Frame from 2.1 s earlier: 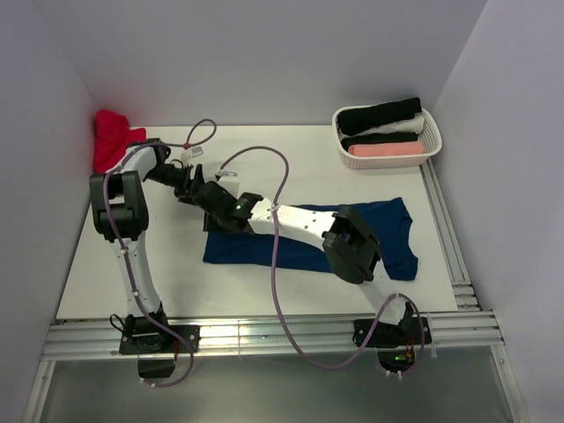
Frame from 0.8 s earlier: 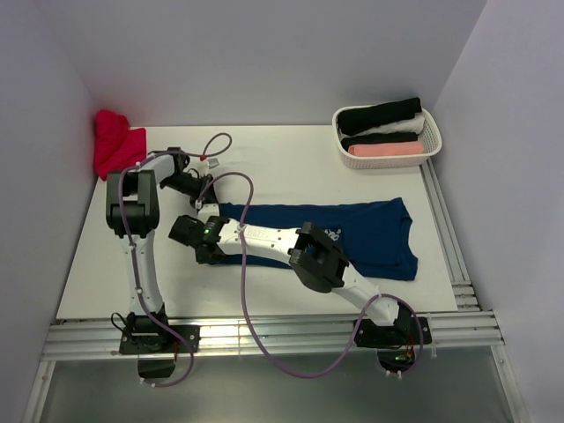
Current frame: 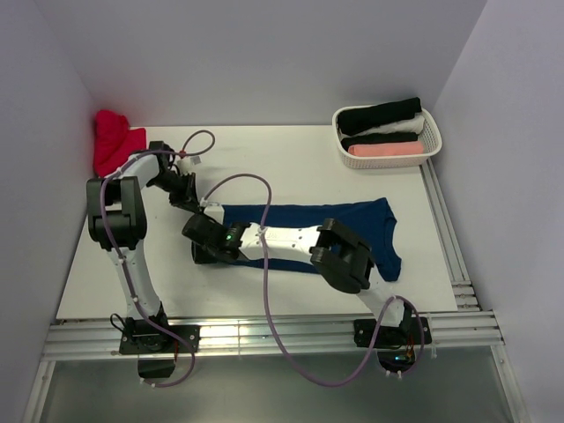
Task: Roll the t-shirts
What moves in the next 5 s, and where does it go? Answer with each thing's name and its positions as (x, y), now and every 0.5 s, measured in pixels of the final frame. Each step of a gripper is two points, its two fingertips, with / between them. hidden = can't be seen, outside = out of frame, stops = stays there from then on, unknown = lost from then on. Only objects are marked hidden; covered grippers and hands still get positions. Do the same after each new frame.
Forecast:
robot's left gripper: (201, 212)/(201, 212) (208, 205)/(208, 205) (216, 203)/(216, 203) (221, 202)/(221, 202) (227, 207)/(232, 207) (223, 191)/(236, 194) (207, 210)/(217, 211) (213, 221)/(223, 221) (217, 218)/(226, 217) stops
robot's right gripper: (198, 259)/(198, 259) (205, 256)/(205, 256) (212, 255)/(212, 255) (213, 249)/(213, 249) (228, 258)/(228, 258) (232, 258)/(234, 259) (235, 248)/(246, 254) (222, 246)/(233, 249) (240, 253)/(241, 253) (242, 247)/(249, 248) (218, 249)/(230, 249)

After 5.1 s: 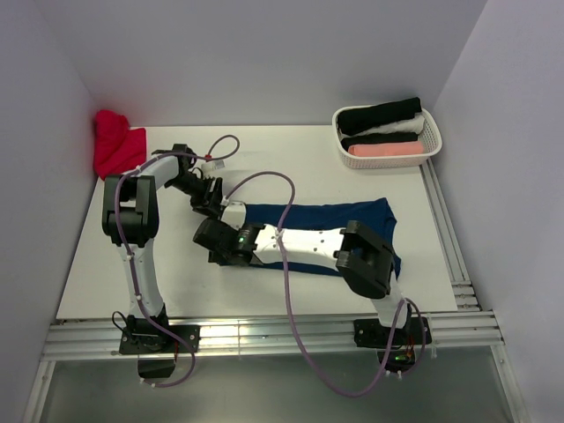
navy blue t-shirt: (310, 238) (310, 238) (310, 238) (310, 238) (310, 238) (310, 238) (310, 238) (310, 238) (306, 239) (297, 242) (297, 242)
robot's left gripper: (218, 218)/(227, 216) (218, 218)/(226, 217) (218, 218)/(226, 217) (218, 218)/(226, 217) (222, 211)/(231, 211) (228, 209)/(232, 208) (229, 209)/(229, 209) (229, 209)/(229, 209) (225, 209)/(225, 209) (209, 212)/(209, 212) (206, 208)/(215, 208)
robot's right gripper: (216, 253)/(228, 254) (221, 261)/(223, 261) (215, 265)/(217, 265) (211, 255)/(220, 254) (215, 245)/(226, 245) (215, 254)/(229, 254) (214, 256)/(230, 256) (218, 262)/(229, 260) (221, 262)/(222, 262) (210, 266)/(211, 266) (211, 267)/(212, 267)

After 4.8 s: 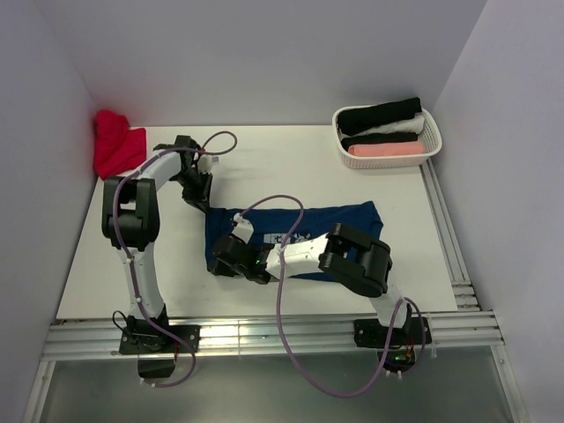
robot's left gripper: (207, 211)/(209, 211) (204, 202)/(214, 202) (205, 214)/(216, 212) (217, 216)/(218, 216) (218, 216)/(218, 216) (218, 216)/(218, 216) (218, 216)/(218, 216) (219, 216)/(219, 216) (219, 216)/(219, 216) (218, 212)/(222, 213) (214, 200)/(224, 201)
robot's right gripper: (211, 266)/(212, 266) (213, 268)/(214, 268) (214, 266)/(215, 266) (214, 265)/(215, 265) (208, 257)/(219, 260) (193, 239)/(208, 241) (205, 237)/(221, 239) (201, 235)/(216, 236) (208, 240)/(211, 240) (216, 240)/(216, 240) (219, 240)/(219, 240)

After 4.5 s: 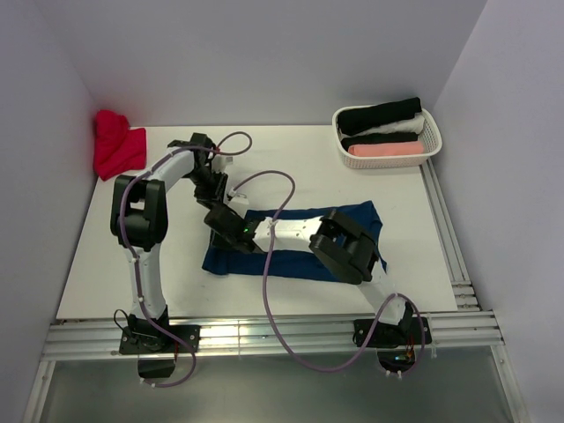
robot's left gripper: (217, 211)/(223, 212) (213, 199)/(224, 200) (210, 211)/(219, 211) (214, 223)/(222, 222) (219, 225)/(227, 224) (228, 225)/(228, 225) (227, 226)/(227, 226) (227, 226)/(227, 226) (227, 225)/(227, 225) (227, 225)/(227, 225) (217, 217)/(227, 217)
robot's right gripper: (216, 240)/(216, 240) (220, 240)/(220, 240) (220, 236)/(220, 236) (224, 237)/(224, 237) (227, 240)/(227, 240) (228, 238)/(232, 241) (223, 240)/(235, 245) (214, 250)/(226, 254) (221, 258)/(223, 259) (229, 264)/(229, 264) (225, 264)/(225, 264)

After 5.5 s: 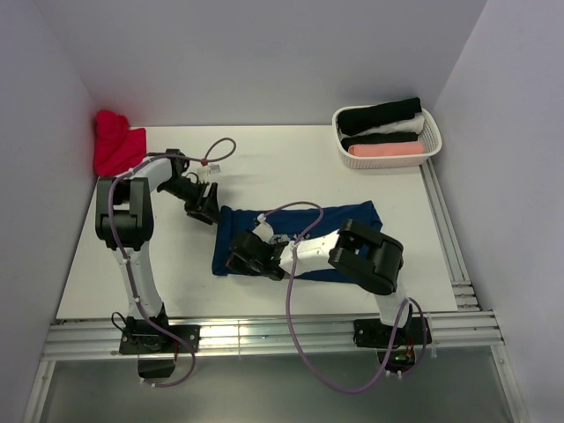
robot's left gripper: (213, 223)/(222, 222) (227, 235)/(227, 235) (226, 234)/(226, 234) (224, 232)/(224, 232) (223, 231)/(223, 231) (223, 231)/(223, 231) (219, 219)/(228, 219) (210, 207)/(219, 207) (221, 232)/(227, 230) (227, 232)/(227, 232) (224, 227)/(224, 227)
robot's right gripper: (226, 264)/(226, 264) (228, 263)/(228, 263) (235, 255)/(247, 259) (213, 242)/(226, 243) (215, 252)/(228, 252) (219, 259)/(227, 258) (221, 261)/(224, 261) (222, 262)/(223, 262) (222, 261)/(223, 262) (217, 257)/(224, 261) (219, 258)/(239, 261)

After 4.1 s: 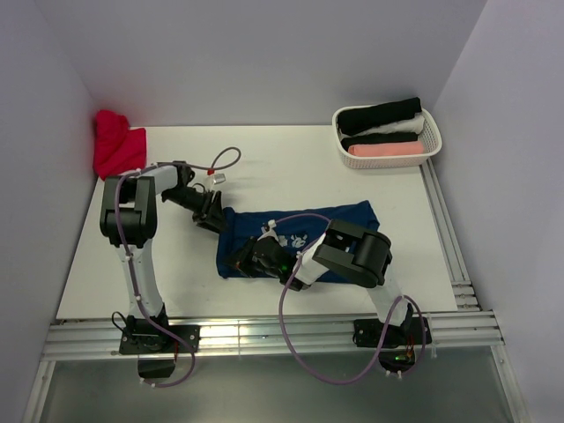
robot's left gripper: (224, 232)/(229, 230) (226, 232)/(226, 232) (224, 226)/(224, 226) (226, 225)/(226, 225) (226, 224)/(226, 224) (229, 210)/(238, 212) (223, 222)/(232, 222) (233, 228)/(234, 228) (233, 228)/(233, 228) (231, 225)/(231, 225) (231, 224)/(231, 224)
robot's right gripper: (222, 261)/(223, 262) (213, 256)/(224, 262) (218, 255)/(238, 258) (209, 249)/(227, 249) (221, 251)/(224, 251) (234, 251)/(235, 252) (233, 252)/(233, 252) (233, 252)/(234, 253) (231, 245)/(243, 251) (217, 232)/(228, 234) (222, 242)/(236, 243)

